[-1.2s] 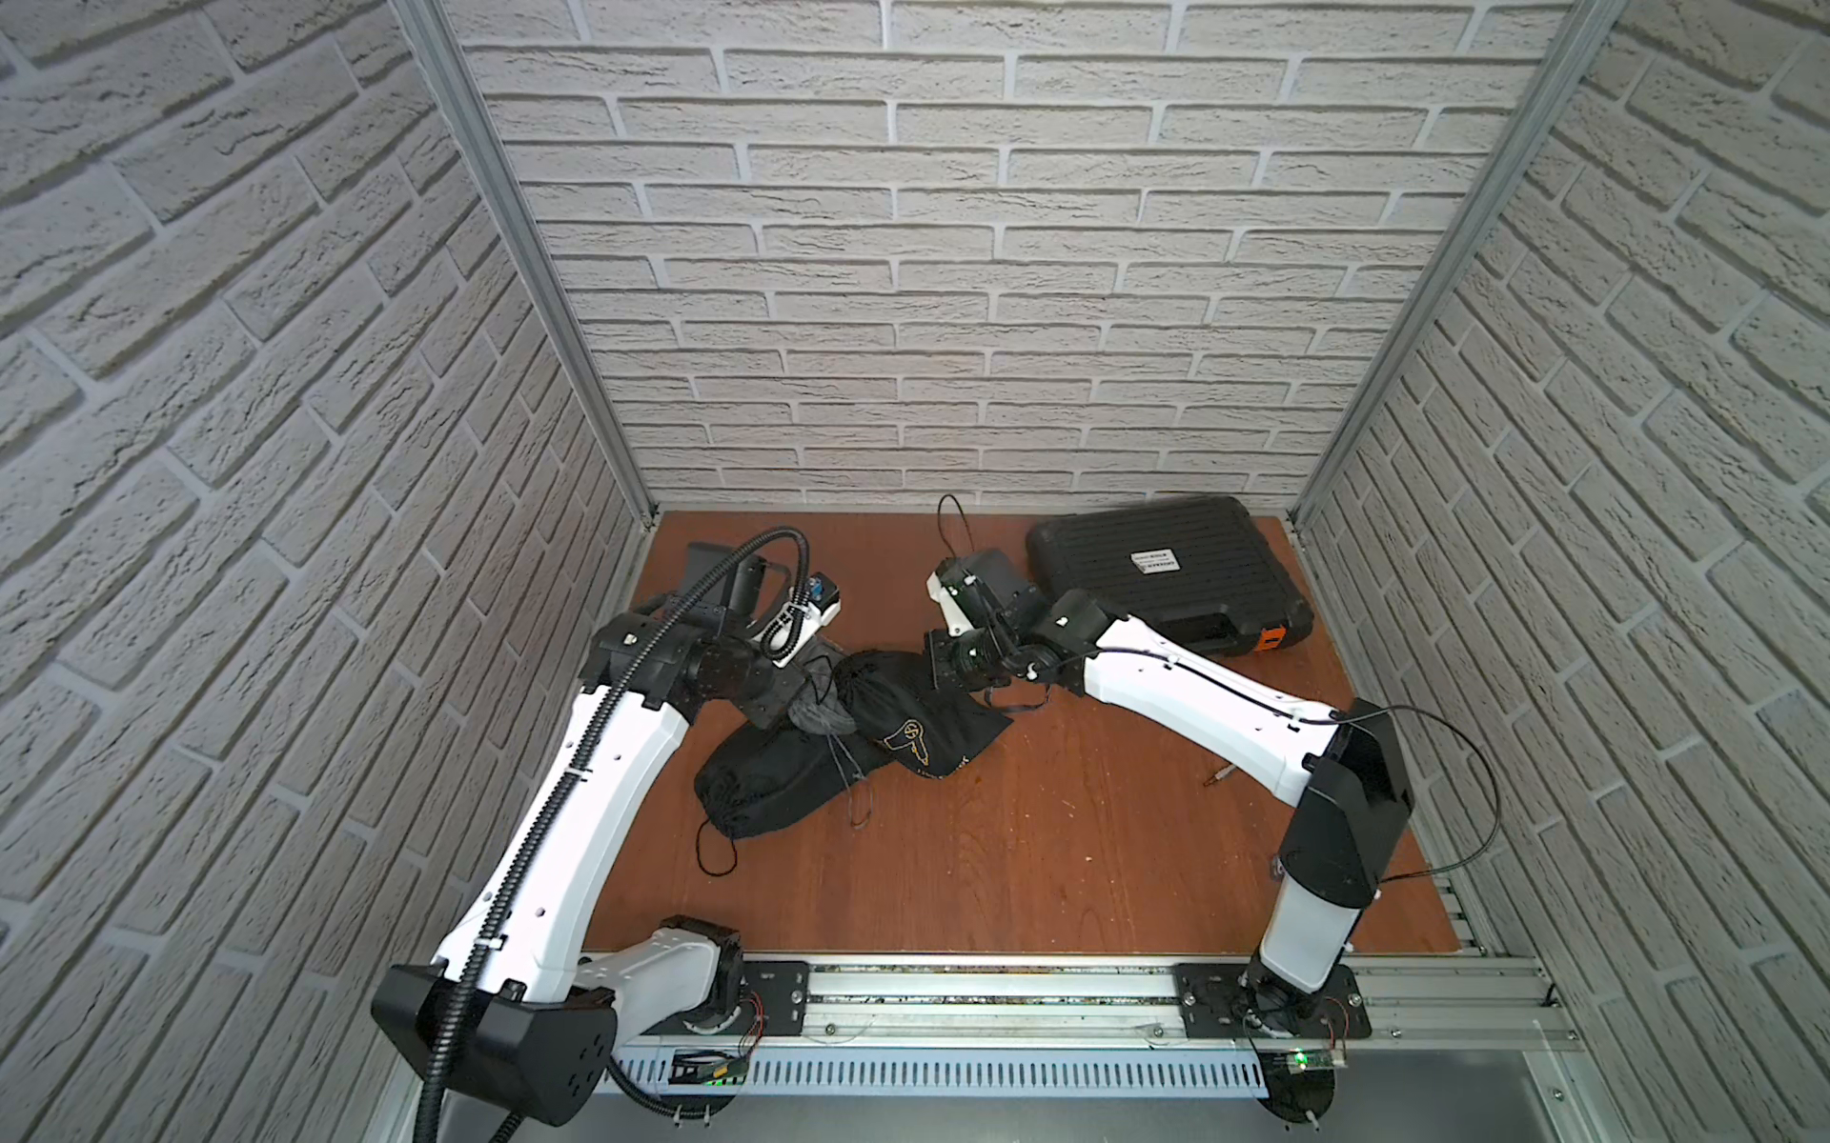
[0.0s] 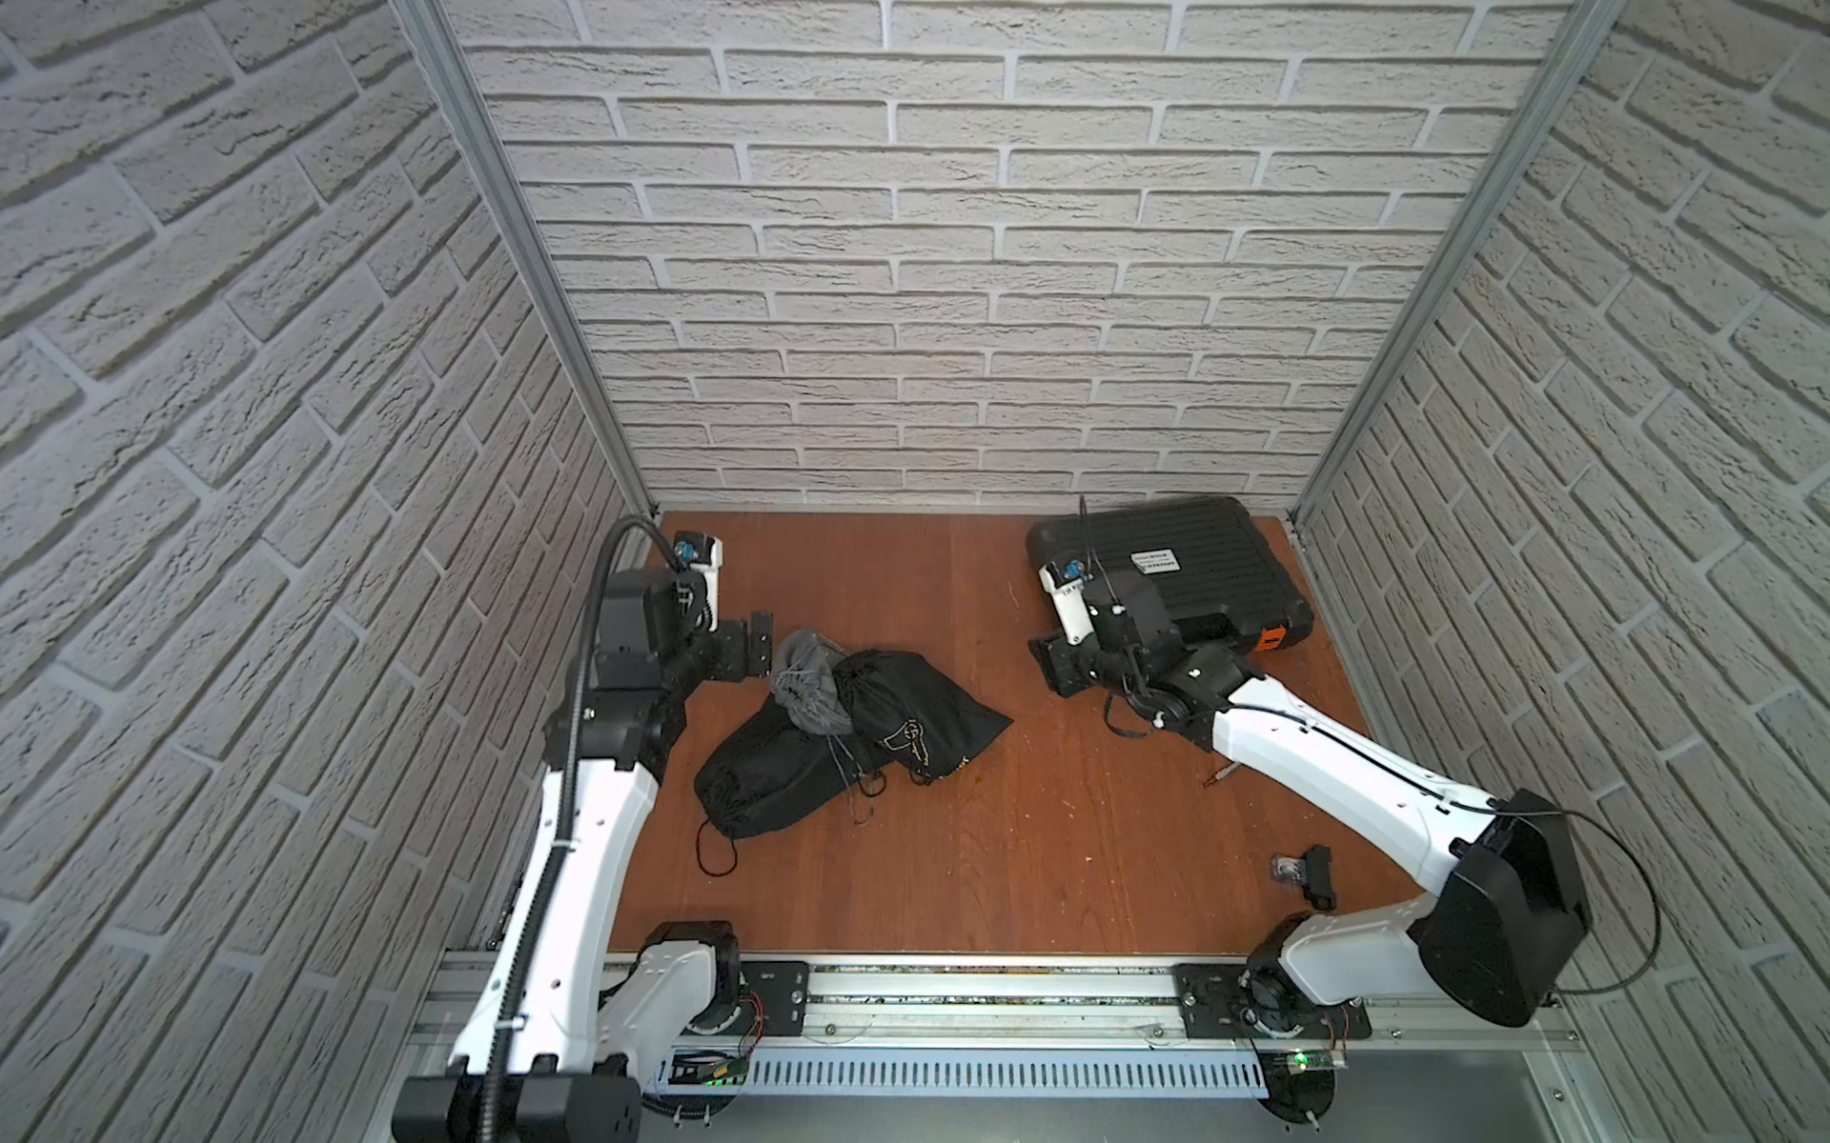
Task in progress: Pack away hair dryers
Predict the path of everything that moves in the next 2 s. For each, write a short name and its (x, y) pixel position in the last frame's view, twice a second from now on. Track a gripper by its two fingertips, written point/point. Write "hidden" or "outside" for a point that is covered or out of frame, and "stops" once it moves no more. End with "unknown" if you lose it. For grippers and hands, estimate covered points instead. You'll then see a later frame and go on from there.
left gripper: (763, 617)/(761, 672) (756, 649)/(768, 692) (749, 680)/(775, 712) stops
right gripper: (1032, 646)/(1058, 692) (1107, 662)/(1175, 693) (1181, 677)/(1293, 694) (1169, 680)/(1294, 705) (1157, 682)/(1295, 716)

